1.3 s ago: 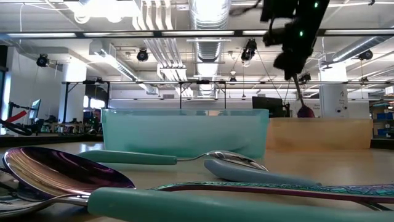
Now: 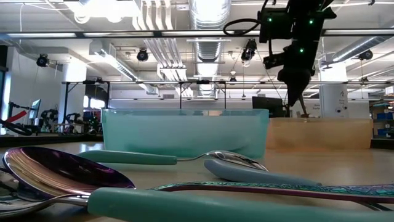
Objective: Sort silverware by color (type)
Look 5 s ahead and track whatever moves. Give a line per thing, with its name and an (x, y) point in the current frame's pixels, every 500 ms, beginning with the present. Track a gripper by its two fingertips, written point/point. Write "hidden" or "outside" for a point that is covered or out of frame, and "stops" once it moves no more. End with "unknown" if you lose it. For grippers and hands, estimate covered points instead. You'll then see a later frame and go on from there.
green-handled spoon: (171, 159) (171, 159) (171, 159) (171, 159) (172, 159) (176, 159) (179, 158) (180, 158) (171, 157) (154, 127) (156, 58)
robot's left gripper: outside (133, 31)/(137, 22) (102, 38)/(101, 28) (102, 86)/(94, 82) (117, 132)/(108, 137) (129, 152)/(121, 157) (135, 150)/(127, 156) (146, 141)/(138, 146) (145, 164)/(139, 169) (126, 134)/(125, 134) (159, 48)/(161, 48)
robot's right gripper: (293, 104)/(294, 103) (286, 100)/(288, 96) (263, 73)/(267, 74) (269, 51)/(269, 60) (275, 44)/(274, 53) (276, 48)/(275, 56) (285, 61)/(283, 68) (287, 65)/(285, 71) (285, 64)/(283, 71) (286, 64)/(284, 71) (283, 84)/(281, 87)

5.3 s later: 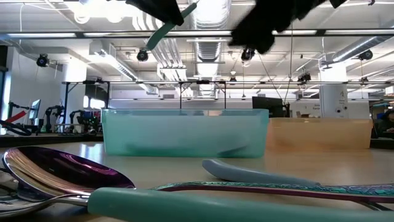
green-handled spoon: (180, 20) (183, 10) (186, 1) (193, 1) (199, 1) (201, 2) (211, 22) (216, 50) (215, 92) (206, 129) (195, 146)
robot's left gripper: (176, 24)/(178, 24) outside outside outside outside outside outside outside outside (74, 14)/outside outside
robot's right gripper: (234, 42)/(232, 51) outside outside outside outside outside outside (210, 50)/(211, 51) (208, 95)/(208, 95) (213, 99)/(215, 102) (213, 60)/(216, 69)

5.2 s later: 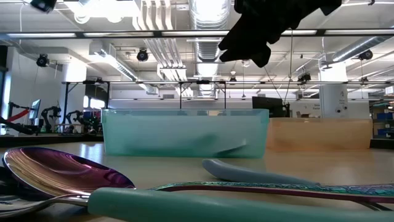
grey-handled spoon: hidden hidden hidden hidden hidden hidden (130, 38) (135, 31) (143, 20) (151, 10) (153, 9)
robot's left gripper: outside outside outside outside outside outside (115, 76)/(116, 76) (148, 11)/(149, 10) (156, 2)/(157, 1) outside outside
robot's right gripper: (219, 49)/(221, 59) (222, 45)/(223, 55) (222, 45)/(223, 55) (222, 46)/(223, 55) (223, 47)/(223, 56) (223, 47)/(224, 56) (223, 47)/(224, 57) outside/(204, 13) outside/(184, 6) outside outside

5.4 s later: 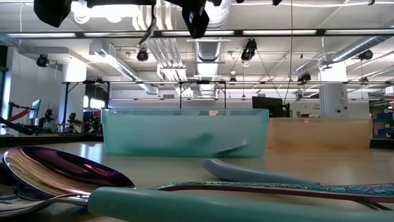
grey-handled spoon: (153, 10) (220, 30) (289, 31) hidden hidden hidden hidden hidden hidden hidden hidden
iridescent purple spoon: (185, 184) (185, 184) (185, 184) (185, 184) (185, 184) (185, 184) (185, 184) (185, 184) (185, 184) (183, 182) (170, 164)
robot's left gripper: outside outside (159, 8)/(168, 1) (150, 26)/(159, 21) (149, 31)/(157, 27) (101, 65)/(102, 62) (37, 60)/(33, 56) outside outside outside outside
robot's right gripper: outside (184, 18)/(184, 21) (304, 13)/(302, 17) outside outside outside outside/(386, 1) (300, 5)/(278, 38) (252, 113)/(238, 123) (233, 167)/(218, 162) (236, 174)/(234, 174)

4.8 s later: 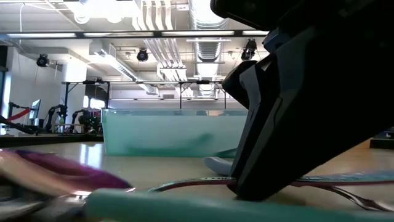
iridescent purple spoon: (180, 179) (154, 141) (177, 61) hidden hidden hidden (180, 15) (229, 44) (266, 65) hidden hidden
grey-handled spoon: (301, 182) (292, 178) stops
robot's left gripper: outside (30, 36)/(24, 28) (89, 11)/(93, 1) outside outside outside outside outside outside (140, 2)/outside (96, 56)/(101, 55)
robot's right gripper: (240, 177)/(234, 174) (197, 137)/(197, 136) (196, 69)/(197, 69) outside outside outside (184, 23)/(184, 23) (243, 35)/(244, 35) (288, 87)/(288, 87) (314, 113)/(314, 111) (290, 94)/(291, 93)

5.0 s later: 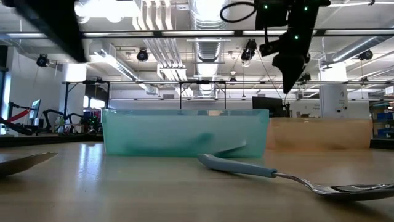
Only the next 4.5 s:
green-handled spoon: (18, 165) (19, 164) (19, 164) (25, 157) (46, 133) (118, 49) (159, 10) (176, 3) stops
robot's left gripper: (83, 61)/(87, 61) outside outside outside outside (125, 55)/(125, 55) outside outside stops
robot's right gripper: (289, 93)/(290, 92) (287, 93)/(288, 92) (283, 92)/(284, 91) (282, 91)/(283, 91) (282, 92)/(283, 91) (237, 56)/(236, 62) outside/(206, 0) outside outside outside

